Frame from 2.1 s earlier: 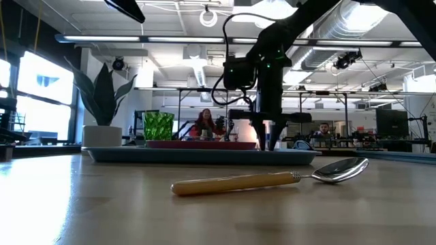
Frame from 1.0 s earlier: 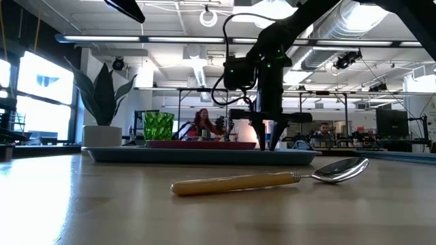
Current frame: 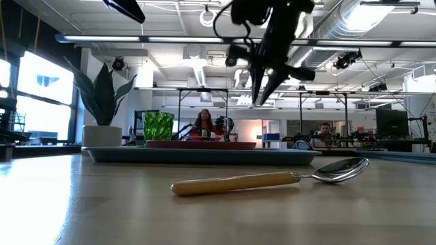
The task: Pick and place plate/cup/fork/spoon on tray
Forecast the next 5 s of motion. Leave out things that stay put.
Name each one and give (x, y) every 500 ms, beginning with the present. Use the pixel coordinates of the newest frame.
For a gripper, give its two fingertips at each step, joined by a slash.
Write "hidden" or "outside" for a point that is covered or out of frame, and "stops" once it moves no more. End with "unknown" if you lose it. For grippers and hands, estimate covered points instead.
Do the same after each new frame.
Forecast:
robot's left gripper: (144, 23)/(145, 21) outside (181, 10)/outside (196, 17)/outside (202, 58)/(210, 42) (203, 101)/(214, 85) (219, 96)/(230, 80) (215, 100)/(226, 86) (244, 88)/(256, 69) (259, 71)/(272, 52) (253, 91)/(267, 74)
robot's right gripper: (253, 104)/(259, 105) (258, 47)/(263, 51) (264, 33)/(268, 37) (267, 36)/(271, 39) (269, 37)/(273, 41) (271, 39)/(275, 42) (272, 40)/(276, 43) (272, 41)/(277, 44) (271, 46)/(276, 49) stops

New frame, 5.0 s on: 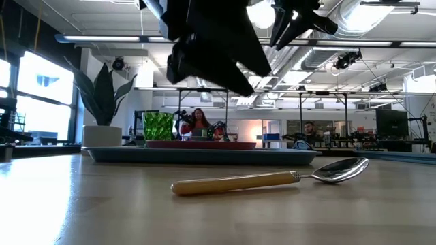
spoon with wooden handle: (272, 178) (272, 178) (271, 177) (281, 175) (311, 171) stops
robot's left gripper: (253, 91)/(267, 74) (242, 155)/(256, 150) (234, 184)/(247, 184) (234, 197)/(240, 199) (275, 175)/(275, 175) (271, 166)/(271, 166) (245, 110)/(245, 110) (217, 38)/(217, 38) (185, 4)/(185, 4) outside (167, 1)/(167, 1)
robot's right gripper: (271, 47)/(276, 50) (271, 47)/(276, 50) (271, 47)/(276, 50) (272, 47)/(276, 50) (272, 48)/(277, 51) (275, 49)/(279, 52) (280, 37)/(284, 41) (292, 19)/(298, 24) (299, 31)/(309, 35) (308, 82)/(319, 85) (294, 101)/(299, 105)

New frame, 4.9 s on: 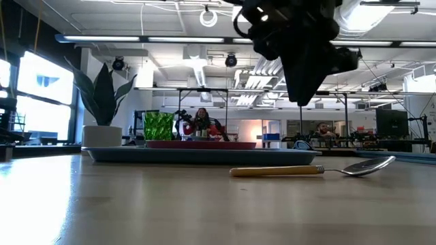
spoon with wooden handle: (312, 169) (312, 169) (312, 169) (311, 169) (303, 169) (302, 169) (300, 165) (302, 168) (305, 171) stops
robot's left gripper: (167, 1)/(167, 1) (167, 1)/(167, 1) (166, 2)/(166, 2) (163, 8)/(163, 8) (162, 9)/(163, 9) (162, 9)/(162, 9) (163, 15)/(163, 15) stops
robot's right gripper: (295, 101)/(302, 104) (280, 100)/(282, 109) (305, 157)/(294, 158) (309, 178)/(296, 176) (306, 177)/(299, 176) (313, 179)/(299, 177) (311, 174)/(297, 172) (318, 171)/(303, 170) (291, 134)/(280, 135) (260, 106)/(272, 111) (294, 120)/(317, 123)

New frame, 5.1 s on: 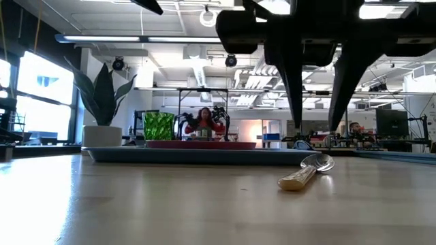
spoon with wooden handle: (306, 172) (306, 172) (304, 169) (300, 162) (296, 155) (277, 88) (260, 81) (270, 106) (282, 134) (280, 143) (281, 146)
robot's left gripper: (162, 15)/(162, 15) (162, 15)/(162, 15) (162, 15)/(162, 15) (162, 15)/(162, 15) (162, 15)/(162, 15) (160, 17)/(160, 17) (159, 18)/(159, 18) (158, 23)/(158, 23) (158, 27)/(158, 27) (156, 30)/(156, 30) (154, 32)/(155, 32)
robot's right gripper: (300, 126)/(329, 129) (284, 152)/(317, 154) (290, 183)/(320, 184) (309, 185)/(314, 185) (290, 154)/(296, 155) (287, 80)/(291, 80) (261, 83)/(264, 83) (280, 108)/(282, 107) (289, 140)/(291, 139) (280, 153)/(282, 153) (284, 153)/(286, 153)

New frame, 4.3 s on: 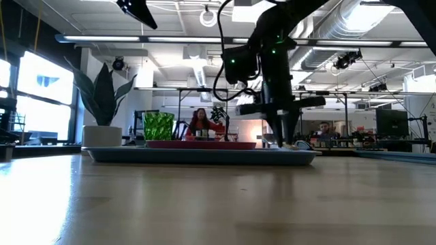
spoon with wooden handle: (280, 142) (281, 145) (281, 147) (282, 149) stops
robot's right gripper: (282, 147)/(284, 146) (284, 153)/(286, 153) (284, 154)/(286, 154) (284, 155)/(286, 154) (284, 155)/(286, 155) (287, 156)/(289, 156) (286, 158)/(290, 157) (285, 158)/(291, 157) (285, 158)/(292, 157) (284, 158)/(295, 156) (286, 158)/(298, 156)

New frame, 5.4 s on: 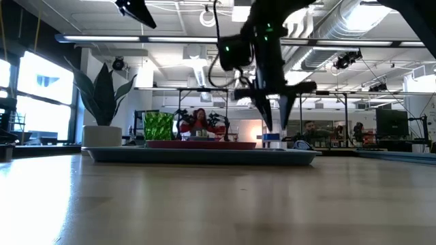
robot's left gripper: (155, 29)/(156, 29) (136, 18)/(136, 18) (115, 24)/(115, 24) (99, 21)/(99, 21) (91, 9)/(90, 9) (111, 36)/(110, 36) (119, 65)/(119, 65) (120, 77)/(120, 77) stops
robot's right gripper: (273, 133)/(284, 132) (225, 77)/(235, 79) (205, 44)/(214, 49) (201, 34)/(210, 39) (200, 34)/(209, 39) (206, 38)/(215, 43) (211, 42)/(220, 46) (230, 8)/(237, 14) outside outside outside/(324, 8)

